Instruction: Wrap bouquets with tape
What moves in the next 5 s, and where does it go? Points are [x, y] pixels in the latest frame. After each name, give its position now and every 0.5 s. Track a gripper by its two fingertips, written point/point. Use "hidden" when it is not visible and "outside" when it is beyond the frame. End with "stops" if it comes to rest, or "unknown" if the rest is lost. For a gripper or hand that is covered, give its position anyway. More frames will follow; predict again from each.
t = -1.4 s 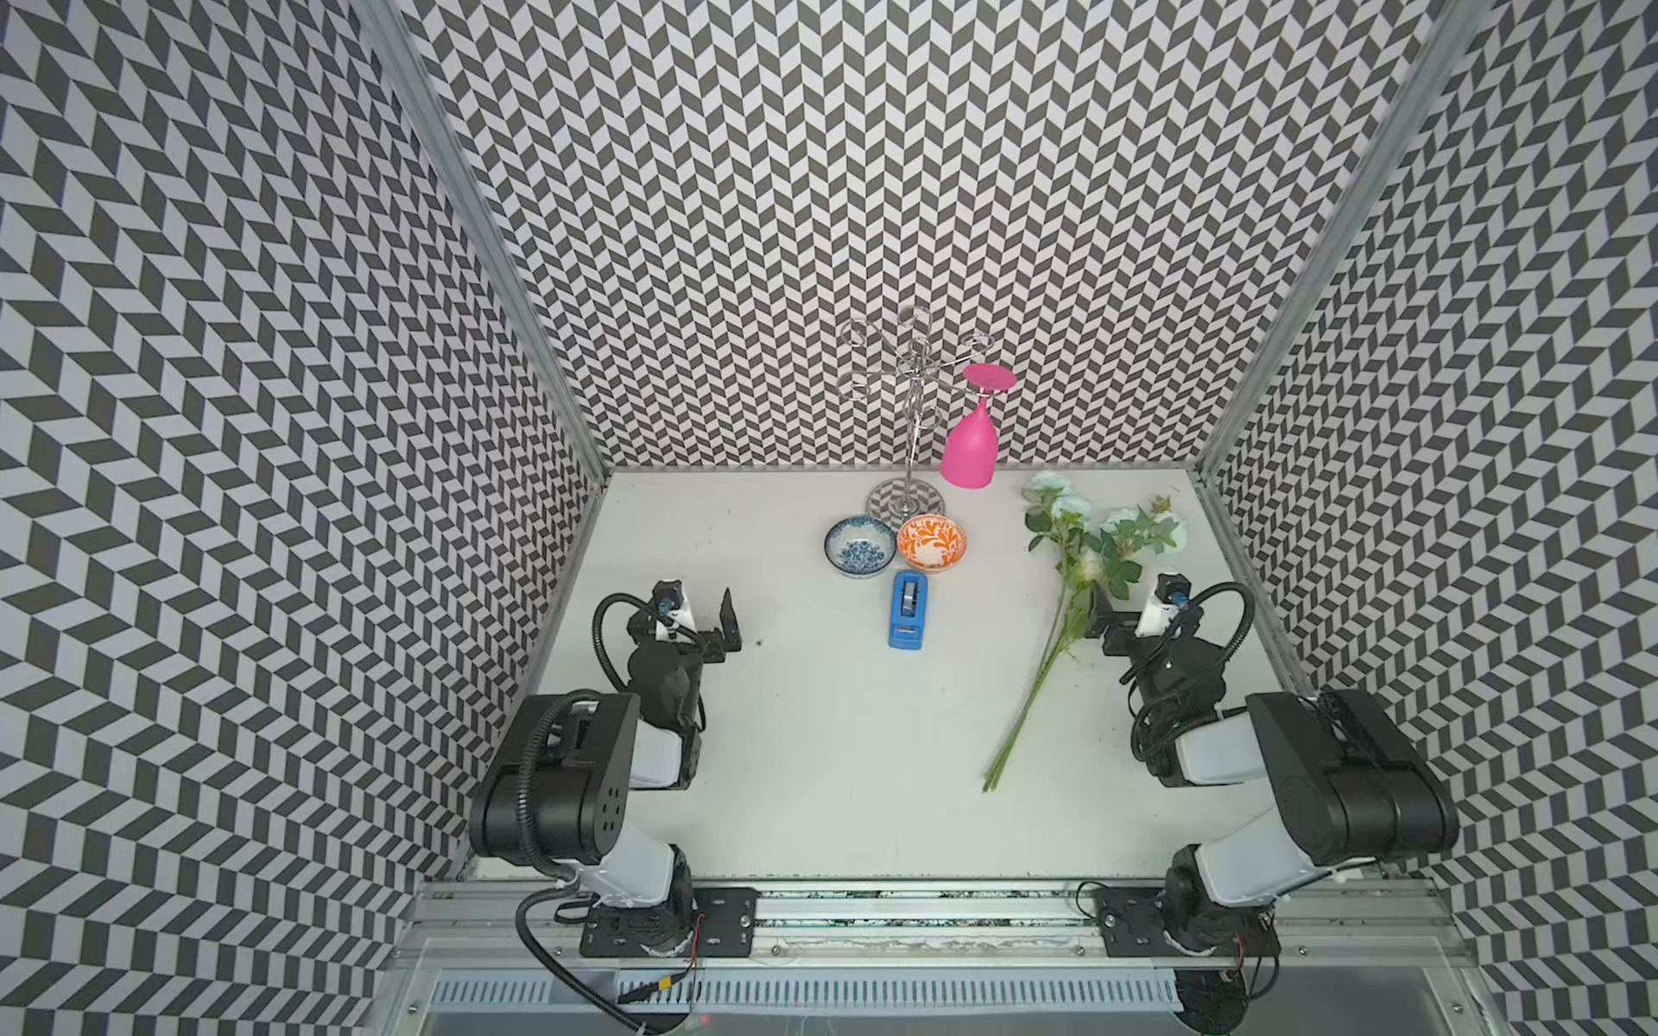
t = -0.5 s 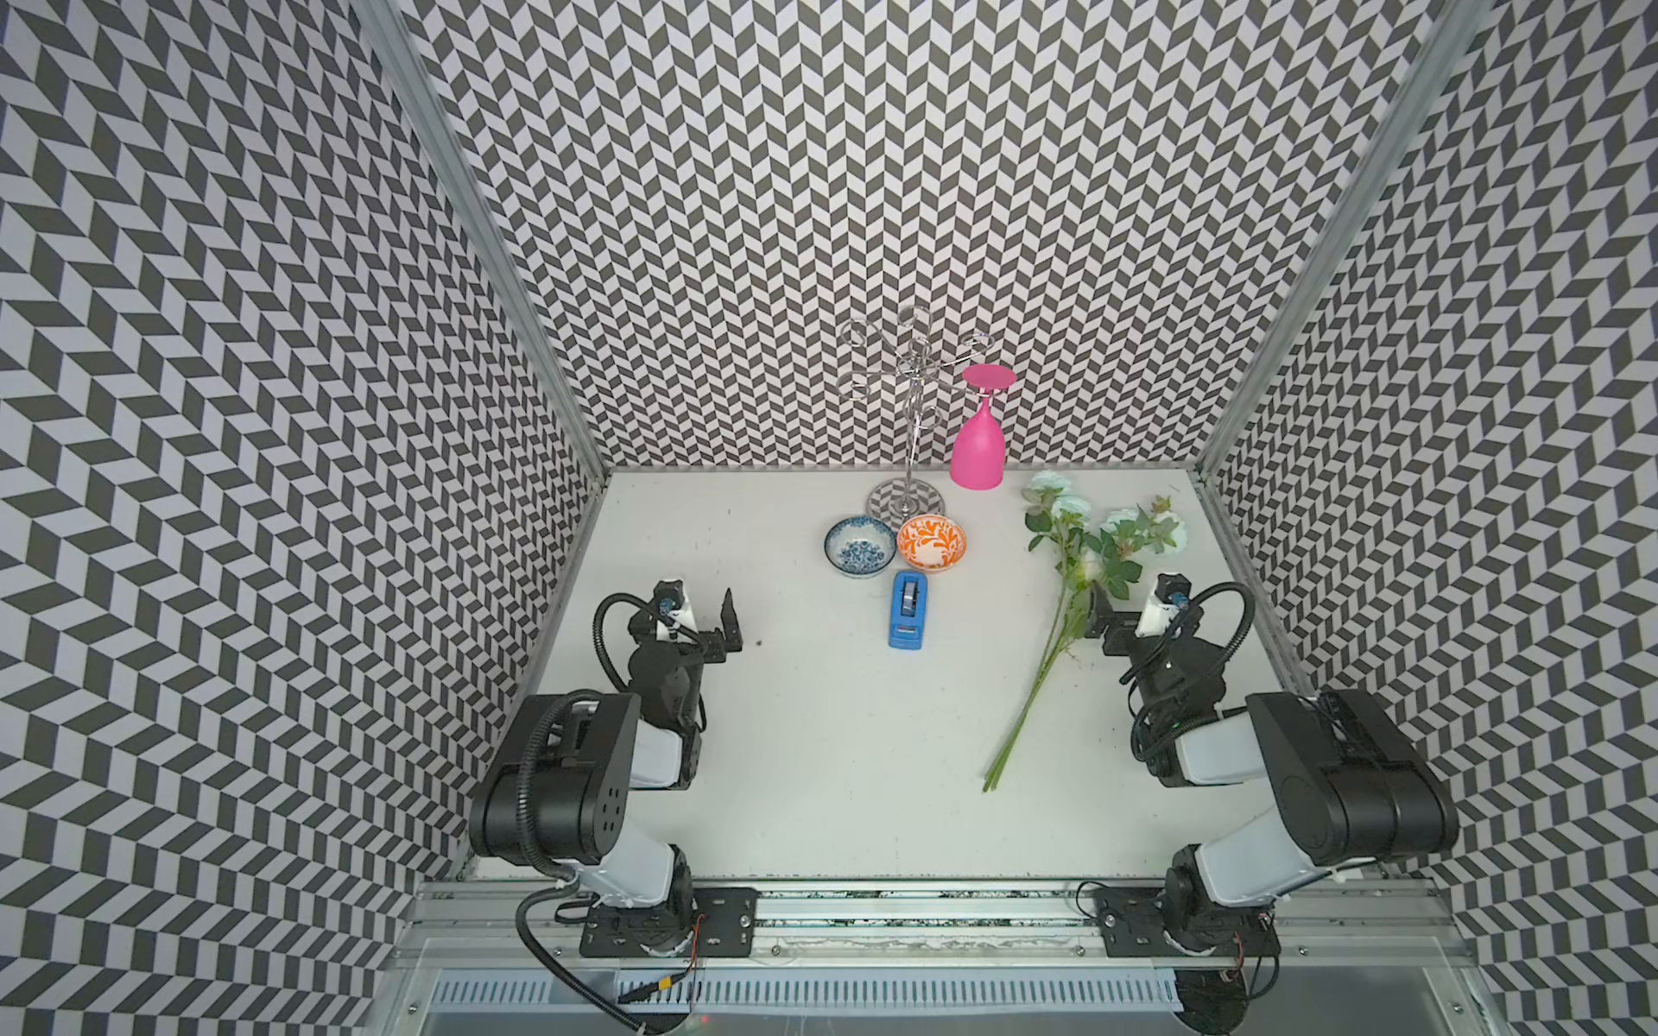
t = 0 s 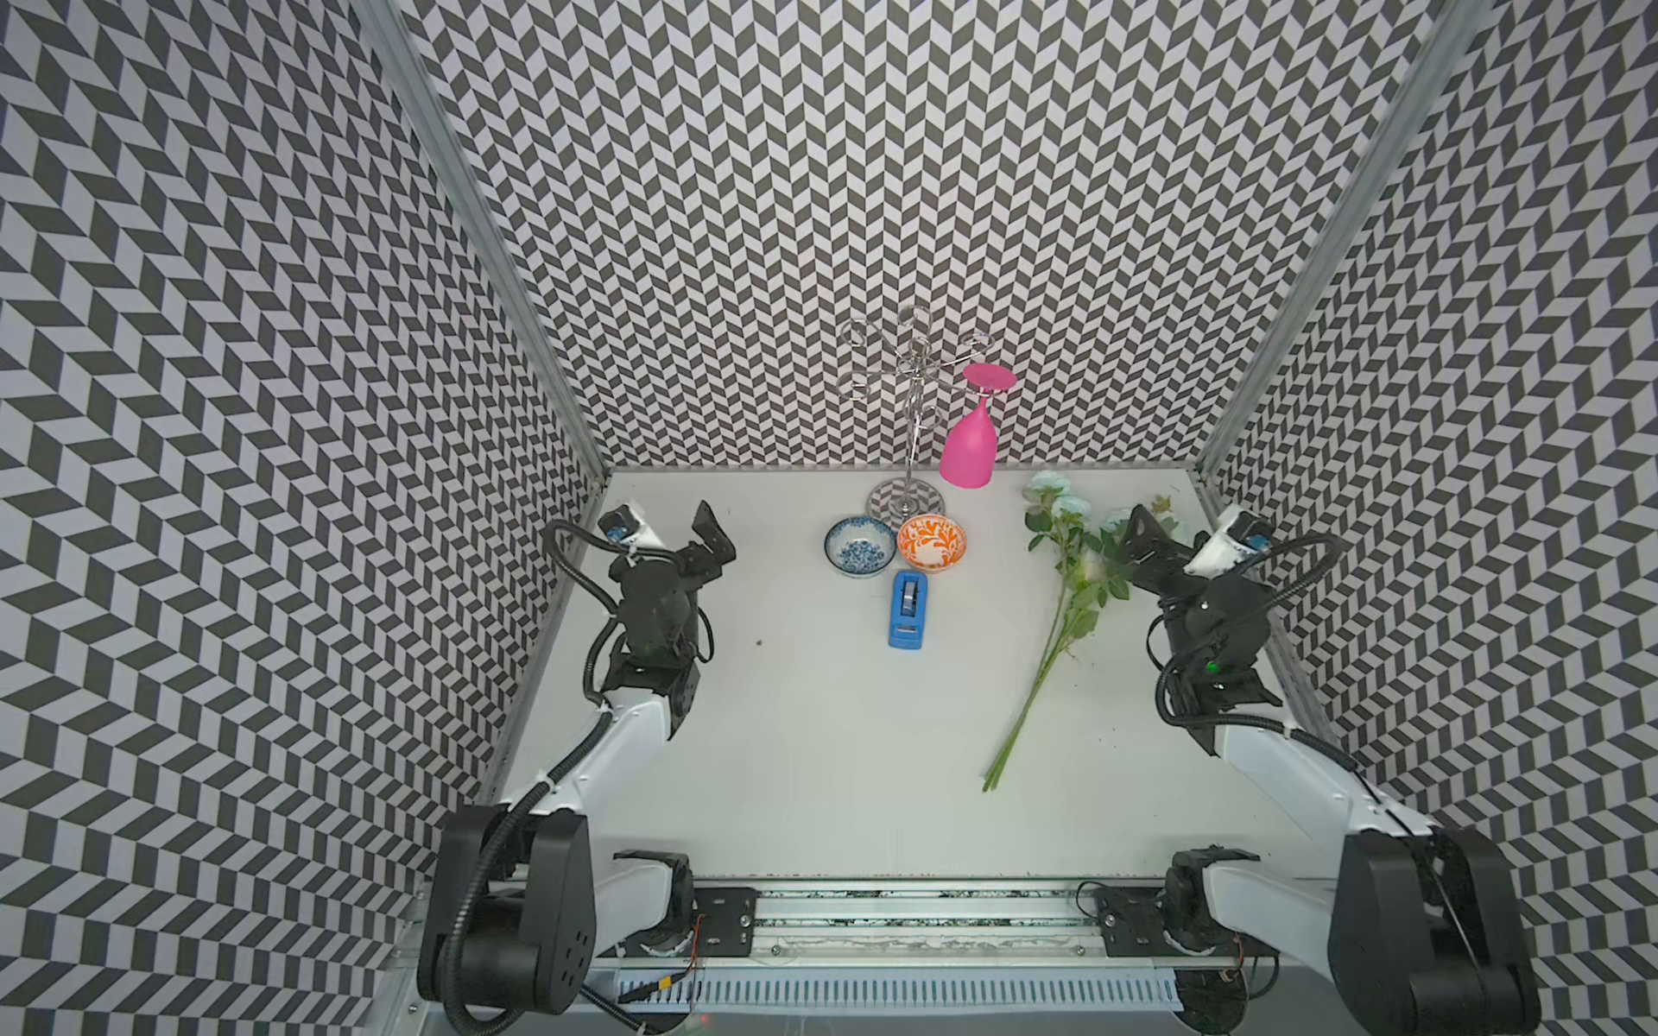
pale blue flower bouquet: [1078, 580] [1078, 580] [1078, 580] [1077, 580] [1076, 576] [1081, 566] [1163, 532] [1213, 386] [949, 524] [784, 653] [777, 702]
robot's left gripper: [642, 536]/[701, 506] [693, 562]/[744, 536] [704, 564]/[755, 543] [706, 560]/[757, 539] [715, 565]/[761, 545] [727, 564]/[761, 548] [738, 552]/[766, 538] [708, 517]/[733, 502] [643, 547]/[668, 529] [615, 581]/[642, 555] [648, 570]/[673, 542]
robot's right gripper: [1140, 509]/[1197, 536] [1039, 599]/[1081, 620] [1034, 617]/[1070, 636] [1034, 616]/[1074, 635] [1030, 635]/[1058, 650] [1058, 638]/[1061, 640] [1119, 604]/[1122, 606] [1124, 520]/[1127, 519] [929, 587]/[932, 585] [876, 686]/[877, 682] [886, 712]/[885, 691]

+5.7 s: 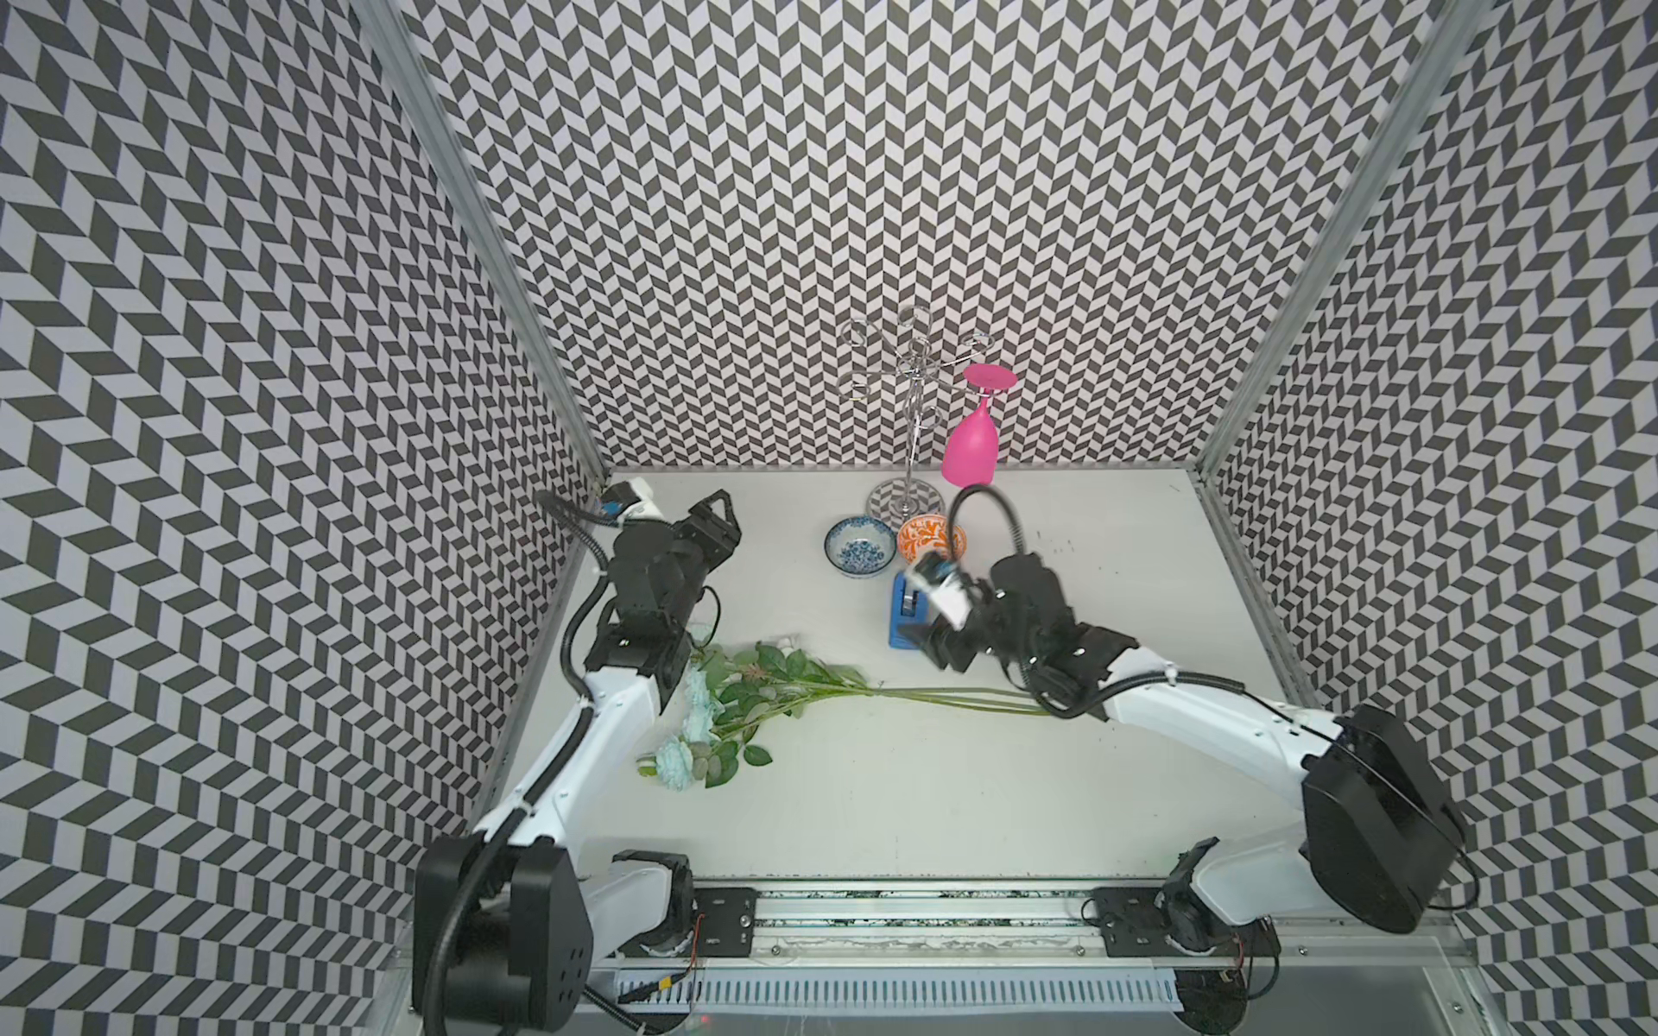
robot's left gripper: [700, 517]/[726, 495] [835, 555]/[855, 548] [856, 583]/[874, 580] [857, 588]/[876, 586] [856, 592]/[875, 590] [856, 593]/[876, 591] [847, 576]/[868, 574] [813, 532]/[843, 528] [790, 498]/[827, 499] [783, 544]/[818, 543] [778, 544]/[813, 543]
robot's right gripper: [903, 624]/[930, 590] [931, 622]/[949, 623] [902, 613]/[918, 614] [894, 614]/[910, 614] [897, 614]/[905, 614] [902, 614]/[903, 614] [902, 615]/[903, 615] [899, 646]/[901, 646] [891, 673]/[892, 673] [891, 700]/[893, 700] [890, 713]/[893, 713]

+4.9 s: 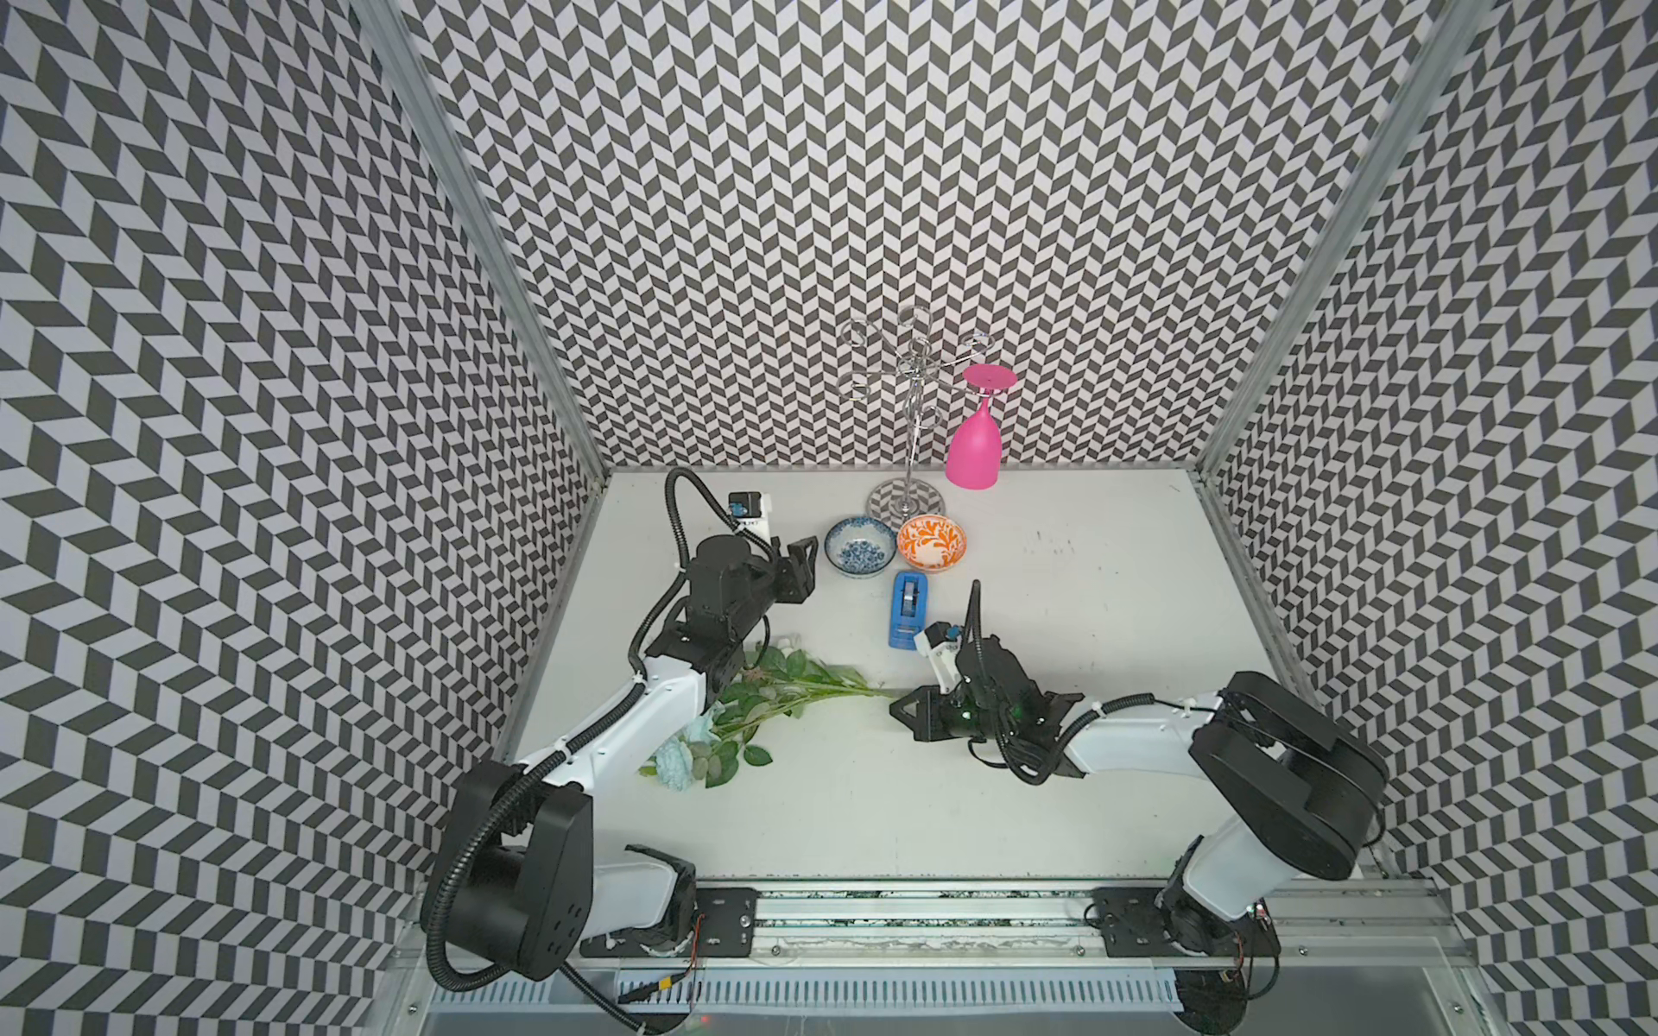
pale blue flower bouquet: [777, 702] [777, 702] [777, 702] [777, 702] [777, 702] [781, 698] [786, 678] [784, 679] [784, 674] [790, 667] [795, 663]
robot's left gripper: [778, 541]/[814, 541] [775, 546]/[810, 546] [771, 546]/[805, 545] [764, 544]/[798, 543] [759, 546]/[794, 545] [756, 546]/[790, 544] [753, 545]/[788, 543] [723, 514]/[754, 509] [787, 442]/[814, 463] [861, 569]/[872, 615] [877, 596]/[882, 645]
robot's right gripper: [891, 710]/[892, 710] [892, 741]/[914, 738] [925, 655]/[952, 644] [908, 697]/[921, 664] [892, 696]/[900, 664] [891, 704]/[896, 679] [890, 692]/[892, 684] [899, 689]/[899, 685] [894, 653]/[895, 649] [905, 638]/[905, 635] [904, 640]/[904, 637]

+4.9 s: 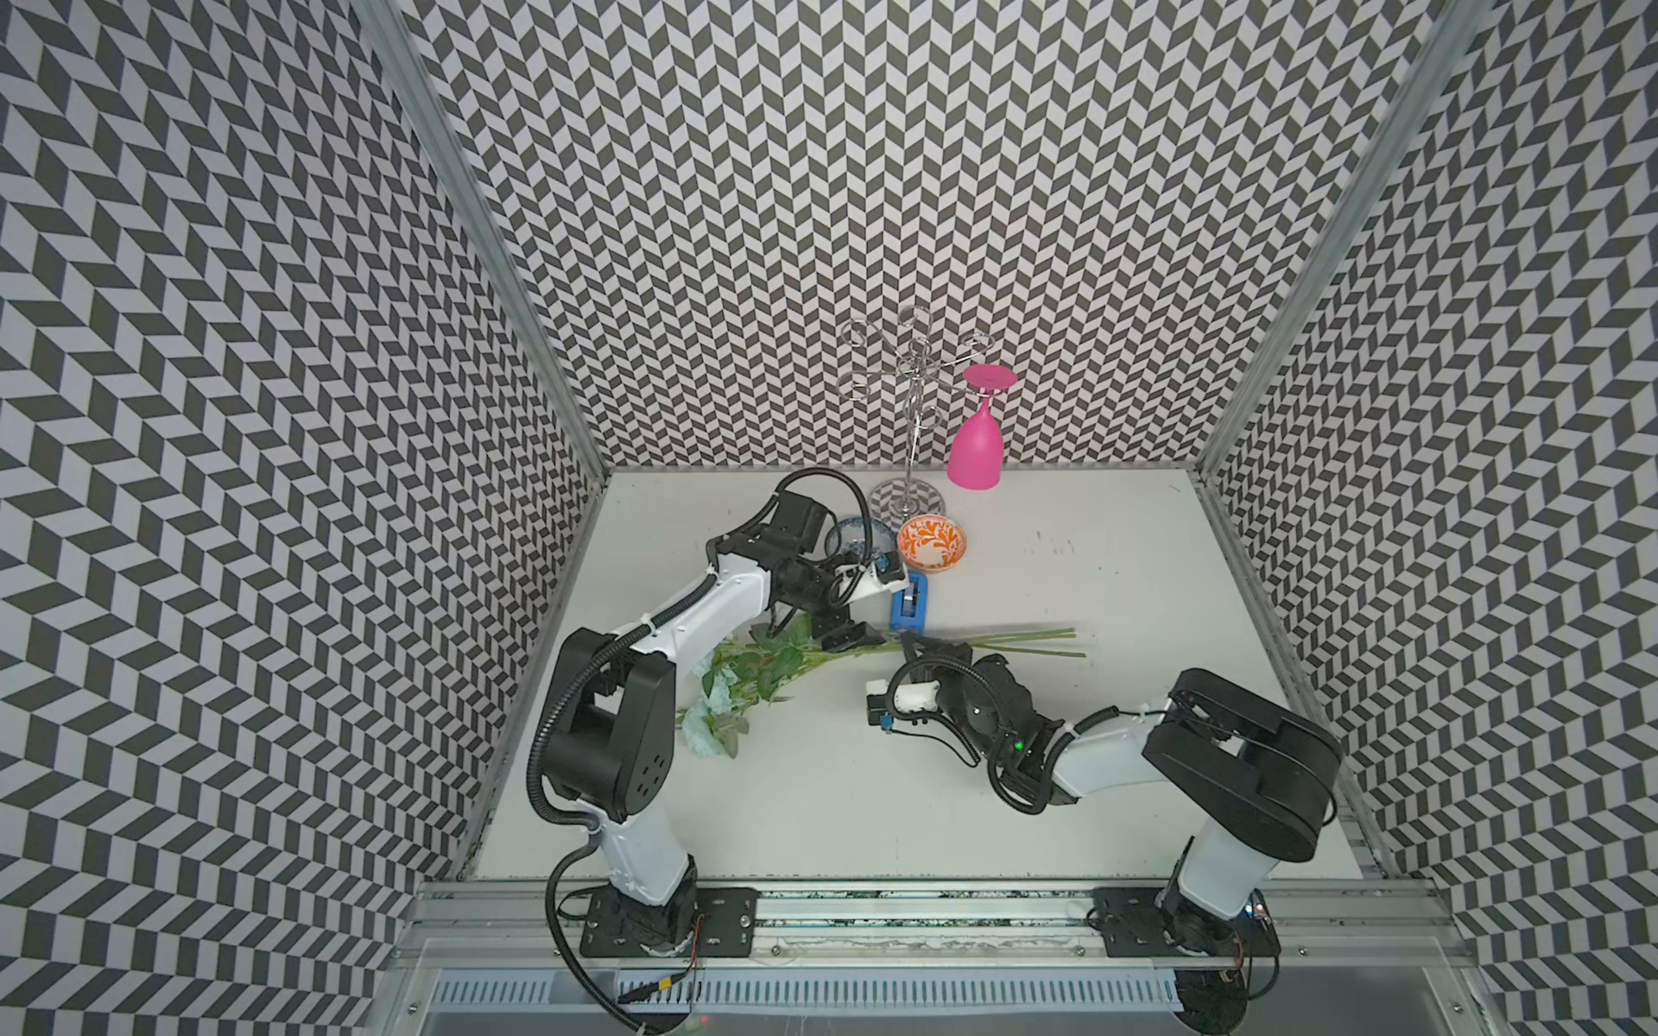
pale blue flower bouquet: [795, 663] [793, 663] [795, 660] [794, 656] [784, 641] [778, 632] [776, 627] [775, 623] [781, 605] [795, 594] [808, 627]
robot's left gripper: [876, 592]/[882, 641] [861, 567]/[868, 618] [871, 615]/[877, 663] [876, 642]/[878, 662] [873, 639]/[873, 642] [865, 609]/[865, 612] [866, 612]/[867, 615] [869, 606]/[870, 609] [867, 604]/[868, 608] [857, 543]/[868, 578] [886, 559]/[892, 598]
robot's right gripper: [904, 638]/[904, 635] [903, 639]/[903, 637] [902, 642]/[902, 639] [904, 641]/[904, 638] [894, 663]/[897, 646] [953, 600]/[977, 548] [938, 576]/[953, 553] [928, 622]/[935, 596] [928, 626]/[929, 623] [940, 620]/[941, 616] [944, 624]/[945, 620]

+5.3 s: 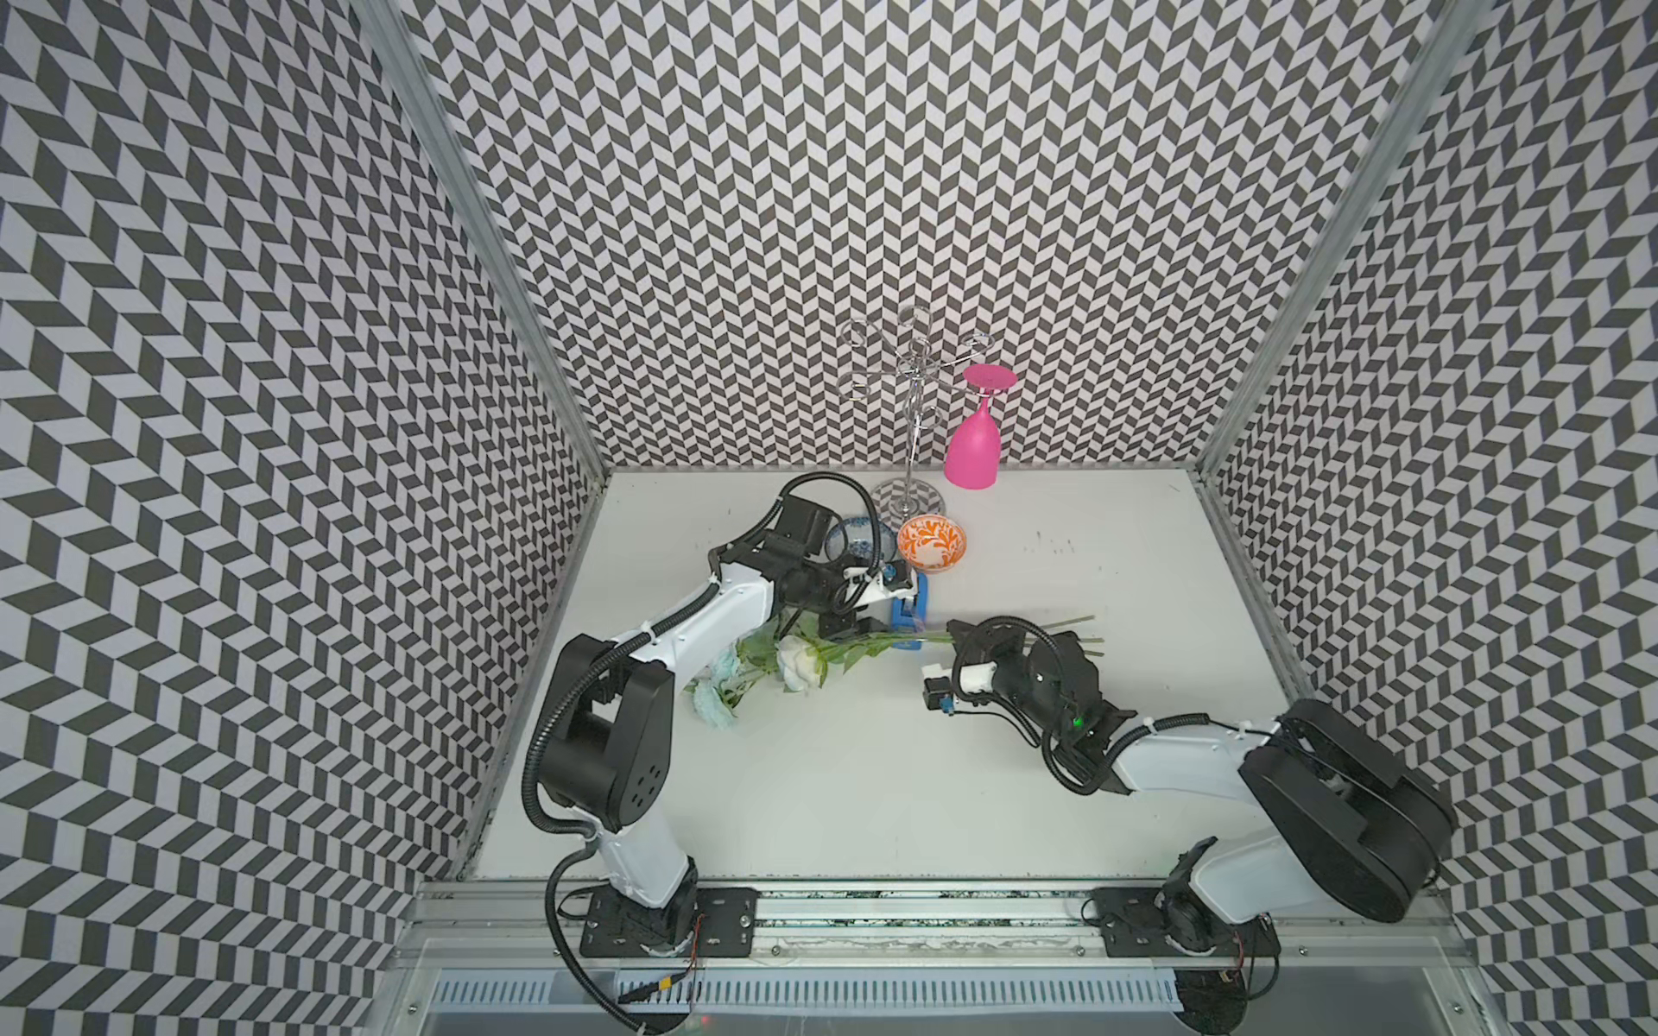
pale blue flower bouquet: [816, 647] [818, 625] [814, 627] [803, 625] [790, 619] [778, 613] [772, 611] [790, 579] [791, 583] [799, 616] [812, 632]
robot's left gripper: [889, 594]/[891, 632] [872, 561]/[878, 603] [882, 602]/[886, 641] [882, 626]/[882, 629] [871, 602]/[872, 605] [871, 593]/[872, 596] [873, 587]/[873, 590] [869, 583]/[872, 597] [853, 511]/[878, 560] [889, 562]/[896, 607] [887, 594]/[888, 637]
robot's right gripper: [949, 627]/[950, 623] [950, 609]/[951, 606] [941, 614]/[941, 611] [934, 624]/[938, 610] [970, 541]/[1001, 498] [953, 589]/[965, 558] [936, 614]/[940, 586] [933, 612]/[934, 608] [945, 614]/[946, 610] stops

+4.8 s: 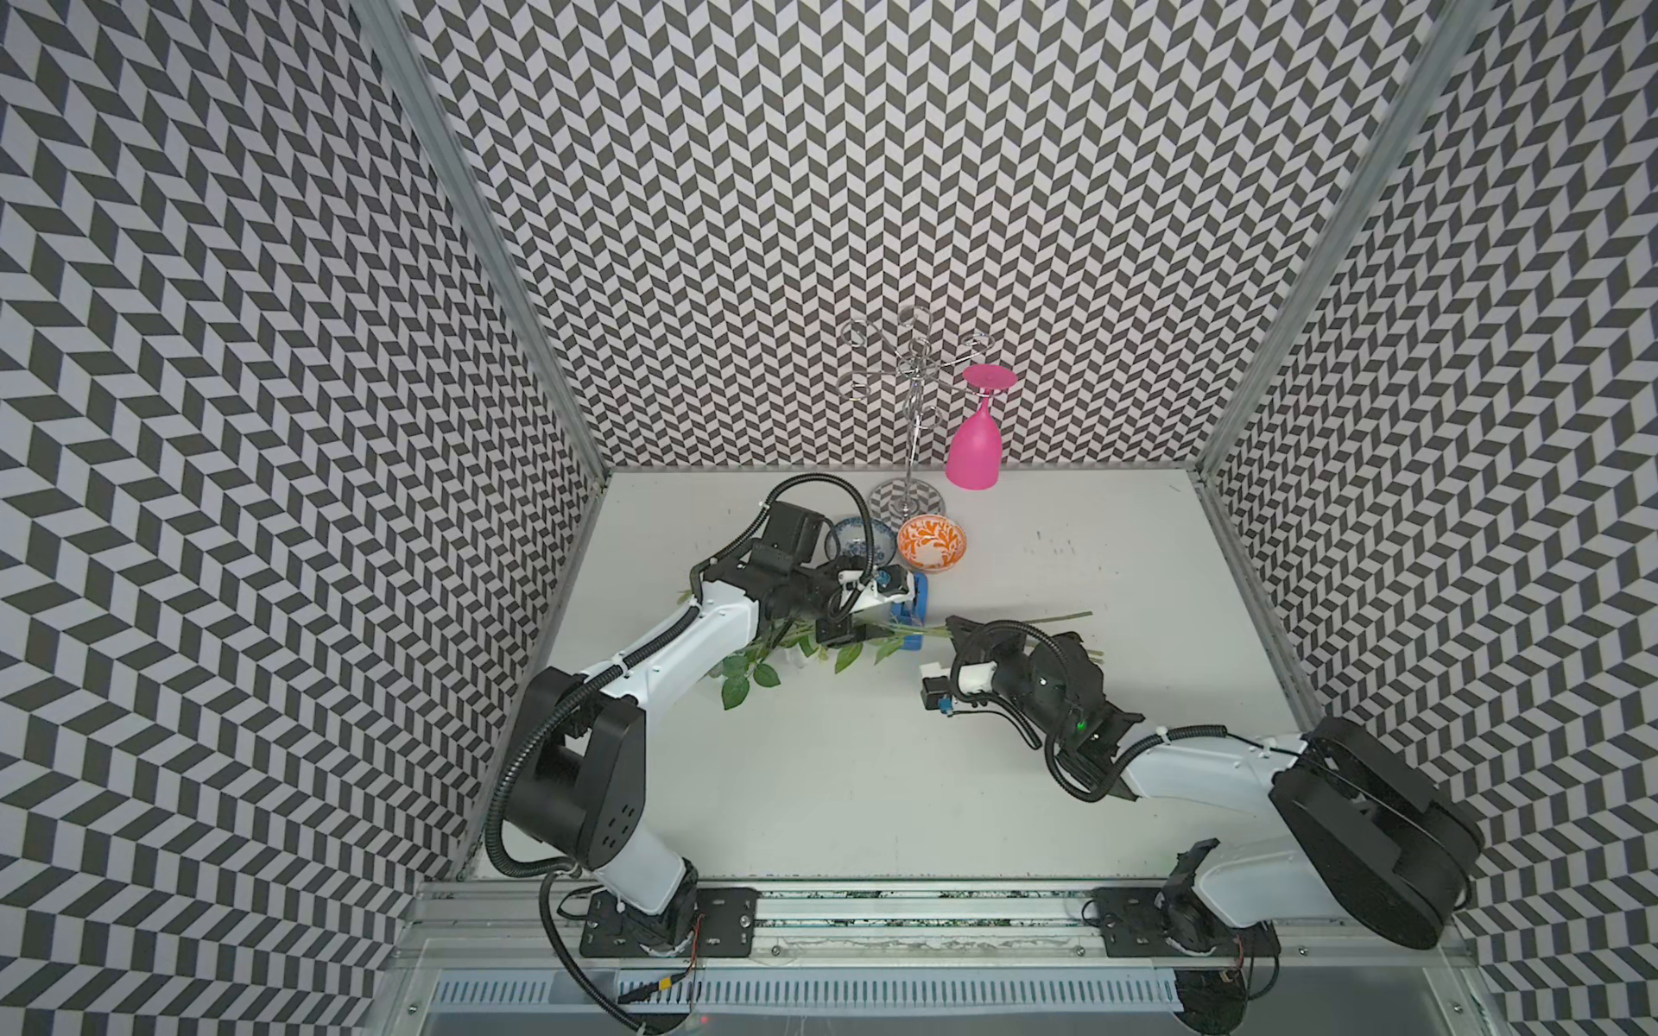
pale blue flower bouquet: [816, 632] [808, 630] [802, 624] [781, 624] [773, 622] [780, 595] [793, 590] [812, 609] stops
robot's left gripper: [888, 588]/[890, 632] [887, 603]/[887, 637] [879, 609]/[879, 612] [870, 615]/[870, 617] [873, 602]/[873, 604] [868, 595]/[869, 607] [855, 539]/[873, 575] [898, 560]/[902, 605] [892, 597]/[892, 636] [881, 575]/[885, 624] [887, 622]/[887, 639]
robot's right gripper: [948, 624]/[948, 620] [938, 621]/[938, 618] [931, 636]/[936, 609] [965, 536]/[985, 485] [942, 631]/[946, 596] [931, 628]/[932, 625] [951, 617]/[952, 613] stops

